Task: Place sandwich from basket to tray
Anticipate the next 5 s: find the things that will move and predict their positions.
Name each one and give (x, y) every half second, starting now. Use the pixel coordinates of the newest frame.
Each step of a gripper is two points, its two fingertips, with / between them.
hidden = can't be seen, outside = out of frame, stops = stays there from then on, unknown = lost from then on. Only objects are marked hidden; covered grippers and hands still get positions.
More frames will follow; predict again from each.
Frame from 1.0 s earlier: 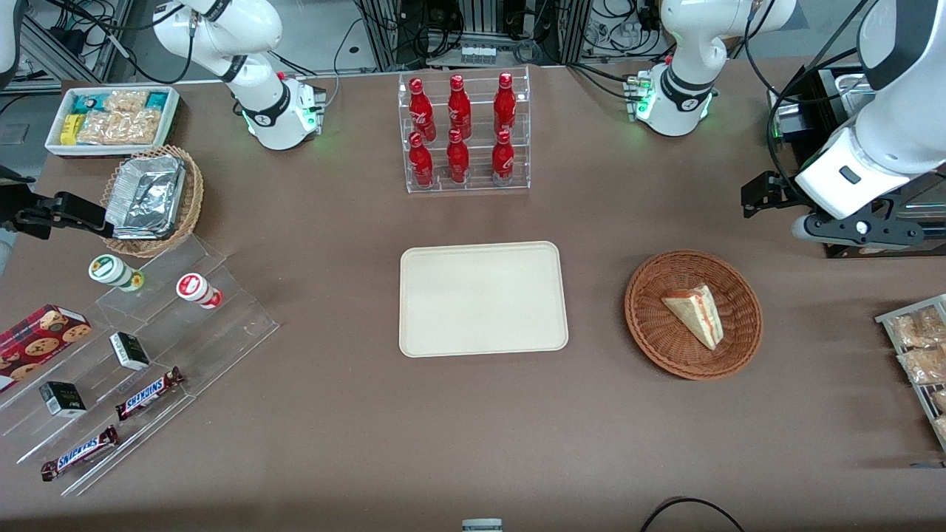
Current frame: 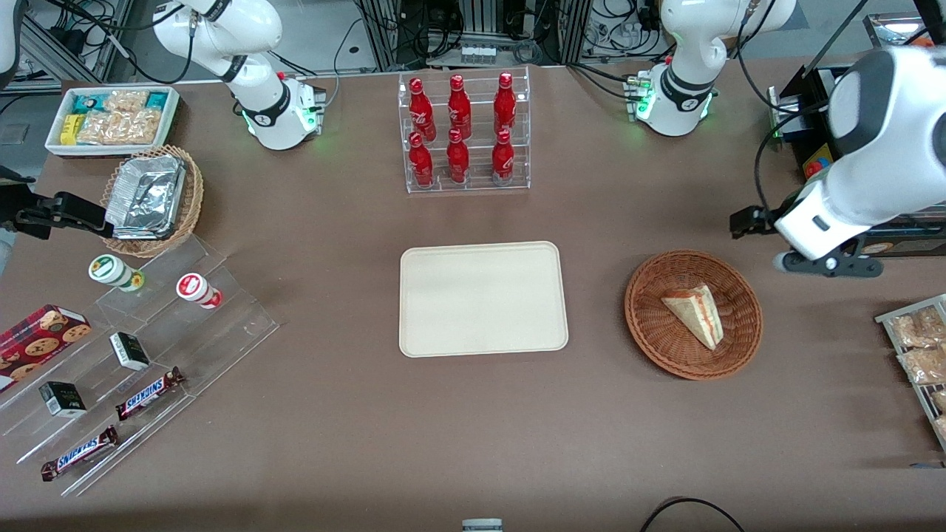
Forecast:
triangular sandwich: (696, 315) (696, 315) (696, 315) (696, 315) (696, 315) (696, 315) (696, 315) (693, 316) (646, 313) (560, 310) (503, 306)
gripper: (736, 234)/(789, 238) (710, 261)/(757, 264) (702, 278)/(745, 272) (699, 305)/(727, 279) (694, 311)/(718, 283) (688, 314)/(712, 287) (690, 313)/(705, 295) (703, 308)/(709, 301) (646, 298)/(652, 295) (555, 291)/(562, 288) (499, 286)/(505, 284)

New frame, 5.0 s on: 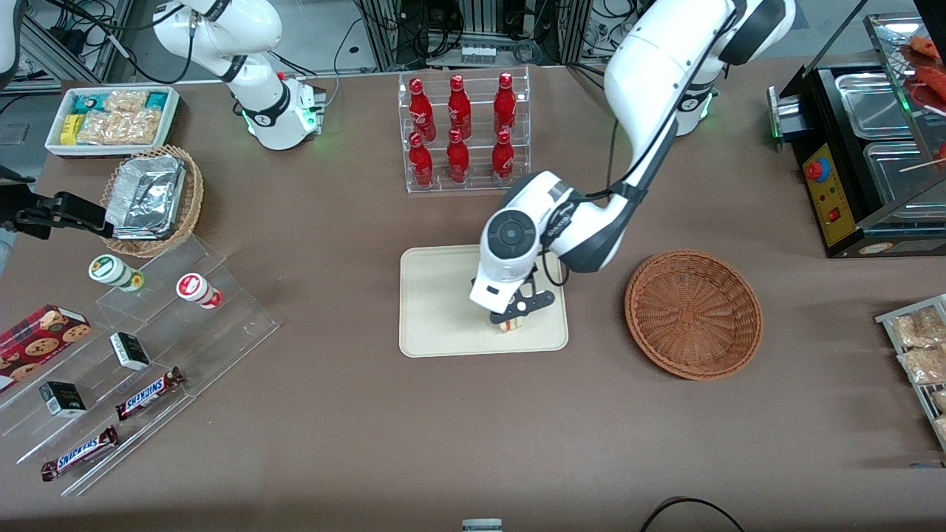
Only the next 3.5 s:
triangular sandwich: (504, 306) (485, 306) stops
gripper: (500, 286)/(507, 284) (479, 291)/(485, 288) (477, 293)/(486, 289) (458, 301)/(494, 285) (477, 288)/(517, 271) (558, 297)/(603, 281) (649, 283)/(699, 273) (704, 240)/(758, 241)

